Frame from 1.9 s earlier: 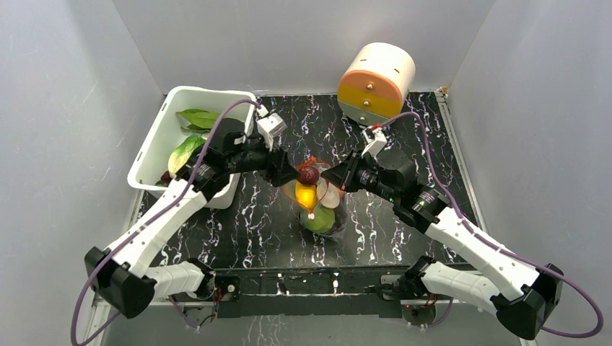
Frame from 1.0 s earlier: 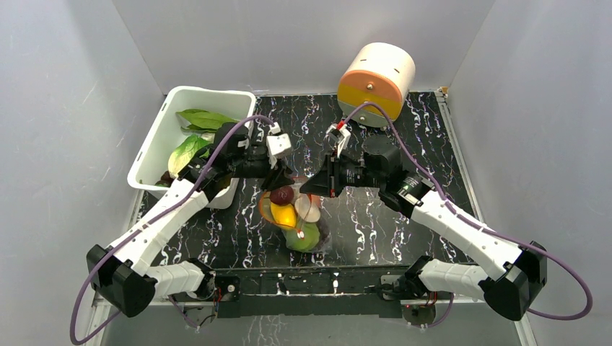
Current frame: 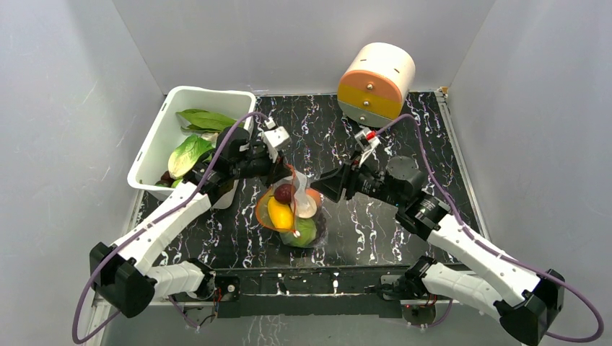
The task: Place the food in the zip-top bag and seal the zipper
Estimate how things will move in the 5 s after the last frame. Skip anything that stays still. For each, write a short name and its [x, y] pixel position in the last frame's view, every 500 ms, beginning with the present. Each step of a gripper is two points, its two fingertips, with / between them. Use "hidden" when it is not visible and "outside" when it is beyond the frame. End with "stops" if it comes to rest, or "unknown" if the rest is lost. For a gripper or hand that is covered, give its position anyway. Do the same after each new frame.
clear zip-top bag with red zipper: [291, 209] [289, 201] [286, 195] [286, 194] [286, 193] [290, 188] [293, 189] [295, 192] [295, 195] [294, 199] [294, 204]
yellow mango: [279, 213] [278, 205] [278, 200] [278, 199] [278, 199] [286, 197] [291, 203] [292, 208] [288, 208] [286, 211] [285, 213]
round green cabbage: [299, 230] [297, 223] [295, 216] [295, 215] [296, 215] [306, 206] [312, 206] [314, 210] [310, 217] [309, 220] [308, 221]
dark red plum: [284, 194] [283, 184] [281, 179] [280, 178] [281, 179] [284, 177] [283, 186] [281, 192] [280, 191] [280, 191] hidden
robot's left gripper: [293, 172]/[293, 172] [289, 157]/[289, 157] [286, 155]/[286, 155] [286, 156]/[286, 156] [287, 156]/[287, 156] [280, 154]/[280, 154] [273, 154]/[273, 154] [274, 166]/[281, 180] [296, 175]/[294, 196] [308, 194]/[303, 211] [311, 204]/[307, 214]
robot's right gripper: [312, 183]/[319, 177] [313, 202]/[320, 191] [303, 219]/[309, 203] [294, 219]/[300, 205] [294, 211]/[296, 207] [311, 198]/[311, 198] [329, 193]/[329, 193] [320, 203]/[320, 203] [312, 203]/[312, 203] [306, 205]/[306, 205] [304, 206]/[304, 206]

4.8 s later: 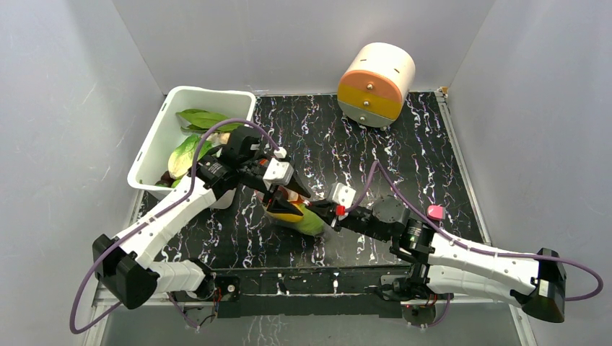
clear zip-top bag with red zipper: [294, 204] [294, 205] [293, 205] [293, 206] [298, 209] [303, 213] [303, 213] [306, 215] [315, 211] [325, 208] [332, 206]
yellow mango: [285, 213] [284, 213] [284, 212] [285, 212] [289, 212] [293, 212] [292, 213] [295, 212] [308, 208] [320, 204] [328, 201]
round green cabbage: [308, 221] [307, 221] [307, 222] [310, 221] [317, 222] [323, 225] [322, 226] [324, 225] [335, 220] [347, 216] [355, 213]
robot's left gripper: [310, 200]/[305, 214] [311, 204]/[307, 213] [310, 202]/[307, 211] [308, 206]/[308, 207] [307, 203]/[306, 204] [303, 199]/[303, 200] [302, 198]/[302, 199] [302, 199]/[302, 200] [300, 195]/[300, 196] [295, 188]/[295, 189] [286, 183]/[286, 184]
robot's right gripper: [305, 205]/[305, 205] [304, 206]/[304, 206] [304, 207]/[304, 207] [304, 207]/[304, 207] [309, 206]/[309, 206] [322, 203]/[322, 203] [304, 209]/[306, 202] [308, 200]/[308, 200] [323, 196]/[323, 196] [343, 189]/[343, 189] [360, 179]/[360, 179]

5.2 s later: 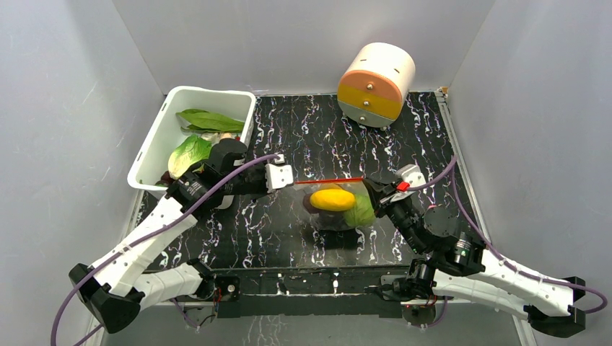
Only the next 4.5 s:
clear zip-top bag with red zipper: [335, 205] [328, 214] [325, 209] [327, 198] [328, 193] stops
yellow mango: [332, 200] [325, 208] [322, 199] [323, 181] [326, 174] stops
round green cabbage: [359, 211] [354, 221] [350, 218] [348, 206] [350, 200] stops
dark red plum: [312, 203] [303, 210] [304, 207] [306, 195] [308, 188] stops
bunch of dark grapes: hidden [325, 233] [327, 232] [332, 223] [335, 219] stops
robot's left gripper: [284, 183]/[284, 184] [277, 188]/[277, 189] [281, 181]/[281, 181] [281, 160]/[287, 168] [266, 132]/[287, 151] [242, 126]/[269, 137] [243, 147]/[269, 154] [243, 148]/[269, 154] [238, 142]/[264, 147] [239, 145]/[265, 149]
robot's right gripper: [365, 177]/[365, 177] [359, 188]/[359, 188] [348, 179]/[348, 179] [351, 156]/[362, 153] [353, 142]/[383, 143] [377, 139]/[404, 144] [373, 155]/[398, 160] [373, 155]/[397, 160] [377, 148]/[402, 152] [364, 162]/[389, 167]

